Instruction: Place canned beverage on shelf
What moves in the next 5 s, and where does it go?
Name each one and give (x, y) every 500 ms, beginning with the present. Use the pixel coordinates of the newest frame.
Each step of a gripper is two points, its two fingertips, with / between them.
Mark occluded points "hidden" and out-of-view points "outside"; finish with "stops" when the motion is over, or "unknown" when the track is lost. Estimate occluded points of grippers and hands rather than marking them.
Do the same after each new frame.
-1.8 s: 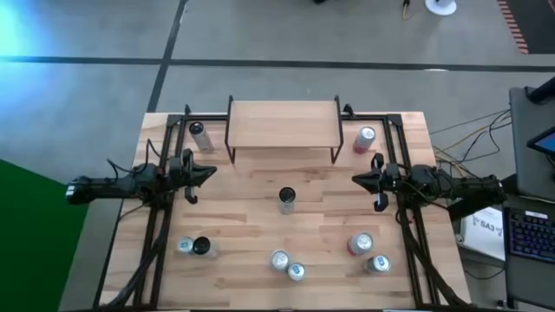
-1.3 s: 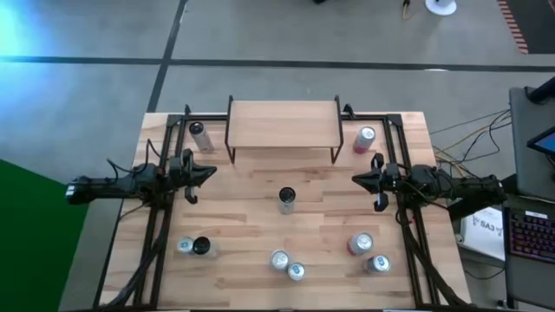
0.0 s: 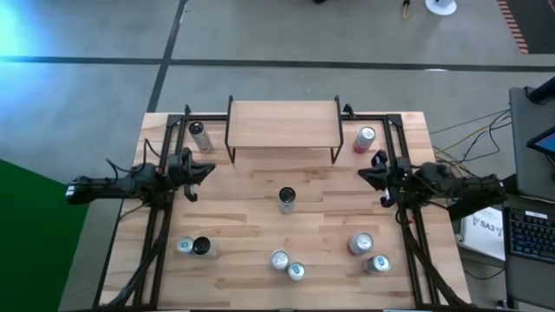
robot's left gripper: (216, 166)/(216, 166) (210, 158)/(210, 158) (216, 143)/(216, 143) (227, 139)/(228, 140) (234, 154)/(237, 158) (235, 159)/(238, 164) (243, 172)/(246, 176) (238, 166)/(241, 170) (236, 176)/(242, 184) (214, 144)/(225, 152) (188, 128)/(201, 131)
robot's right gripper: (353, 175)/(352, 175) (346, 176)/(346, 175) (340, 168)/(340, 168) (339, 151)/(339, 150) (310, 165)/(310, 164) (305, 170)/(306, 165) (299, 174)/(303, 167) (314, 174)/(321, 165) (316, 174)/(326, 162) (317, 168)/(327, 156) (317, 164)/(328, 153)

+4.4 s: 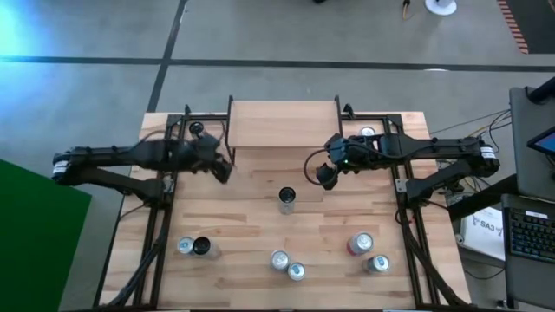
tall white can with black lid: (201, 137) (201, 137) (201, 137) (202, 137) (201, 137) (199, 131) (203, 115) (227, 103) (247, 106) stops
robot's left gripper: (223, 155)/(233, 162) (190, 130)/(203, 134) (188, 126)/(207, 131) (191, 128)/(208, 134) (192, 127)/(204, 132) (189, 121)/(201, 127) (191, 98)/(201, 107) (216, 84)/(224, 95) (241, 92)/(245, 105) stops
robot's right gripper: (317, 169)/(327, 158) (317, 164)/(328, 153) (317, 163)/(328, 153) (319, 164)/(330, 153) (321, 164)/(331, 153) (321, 164)/(332, 153) (321, 164)/(332, 153) (323, 164)/(334, 153) stops

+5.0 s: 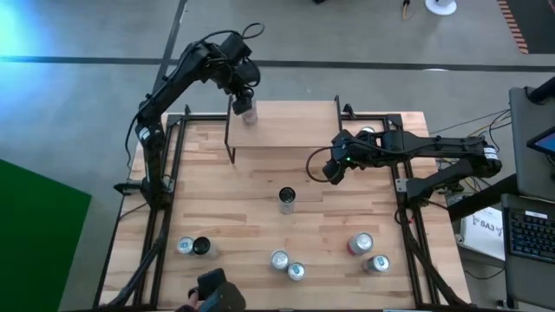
robot's left gripper: (244, 90)/(249, 105) (240, 88)/(249, 105) (236, 82)/(245, 100) (239, 73)/(249, 90) (227, 91)/(237, 106) (229, 99)/(240, 113) (240, 94)/(251, 108) (243, 92)/(251, 103) (241, 89)/(246, 100) (244, 83)/(249, 95) (245, 85)/(249, 95)
robot's right gripper: (327, 163)/(338, 152) (326, 164)/(338, 152) (326, 163)/(338, 152) (327, 162)/(338, 150) (331, 165)/(341, 151) (333, 156)/(344, 143) stops

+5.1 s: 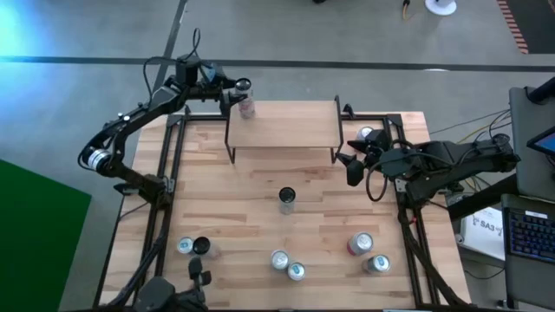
tall white can with black lid: (287, 200) (287, 200) (287, 200) (287, 200) (287, 200) (287, 200) (287, 199) (287, 199) (284, 206) (286, 212) (283, 207)
robot's left gripper: (243, 86)/(247, 97) (241, 85)/(245, 96) (240, 79)/(245, 93) (230, 78)/(235, 94) (213, 81)/(218, 97) (217, 119)/(218, 131) (227, 141)/(226, 155) (233, 141)/(232, 156) (239, 150)/(237, 162) (246, 157)/(241, 171) (257, 170)/(250, 183)
robot's right gripper: (335, 155)/(345, 144) (334, 154)/(345, 143) (334, 155)/(344, 145) (329, 162)/(339, 150) (296, 187)/(305, 173) (285, 207)/(294, 191) (282, 204)/(295, 188) (283, 198)/(291, 187) (281, 212)/(284, 198) (290, 214)/(289, 199) (288, 205)/(287, 190)

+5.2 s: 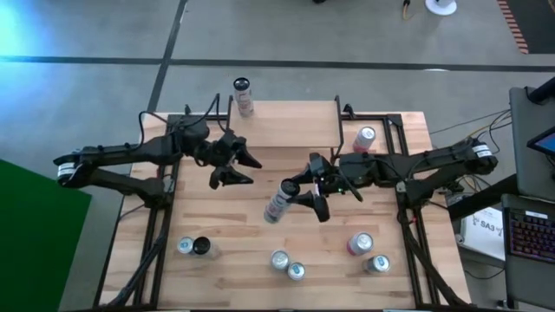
tall white can with black lid: (281, 201) (279, 189) (278, 187) (277, 185) (277, 183) (265, 139) (255, 130) (246, 121) (241, 115) stops
robot's left gripper: (262, 168)/(254, 181) (276, 170)/(268, 186) (285, 177)/(277, 193) (289, 180)/(283, 192) (289, 178)/(284, 189) (273, 133)/(272, 146) (258, 115)/(258, 128) (246, 104)/(248, 117) (245, 107)/(247, 119) (248, 106)/(251, 120) (239, 104)/(241, 119)
robot's right gripper: (287, 198)/(286, 184) (285, 184)/(285, 172) (284, 180)/(285, 168) (284, 181)/(284, 168) (285, 181)/(284, 167) (303, 160)/(306, 143) (294, 168)/(299, 150) stops

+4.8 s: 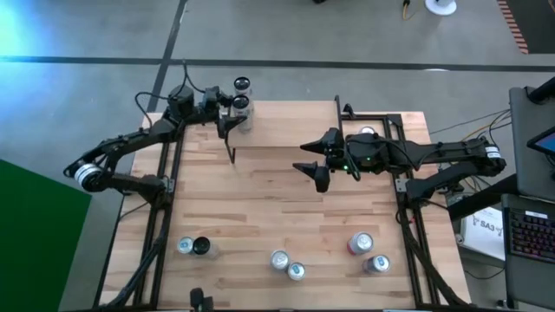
robot's left gripper: (244, 102)/(247, 117) (224, 101)/(229, 118) (217, 117)/(222, 131) (230, 133)/(232, 146) (239, 127)/(242, 140) (238, 124)/(242, 136) (232, 118)/(237, 130) (223, 144)/(222, 158) (225, 176)/(220, 192) (208, 210)/(204, 225) (200, 232)/(200, 250)
robot's right gripper: (293, 165)/(299, 148) (290, 169)/(296, 154) (280, 179)/(287, 165) (283, 176)/(290, 162) (283, 179)/(290, 165) (284, 180)/(291, 165) (284, 182)/(290, 166) (284, 185)/(292, 171) (289, 213)/(301, 201) (273, 203)/(284, 187) (280, 192)/(287, 173)

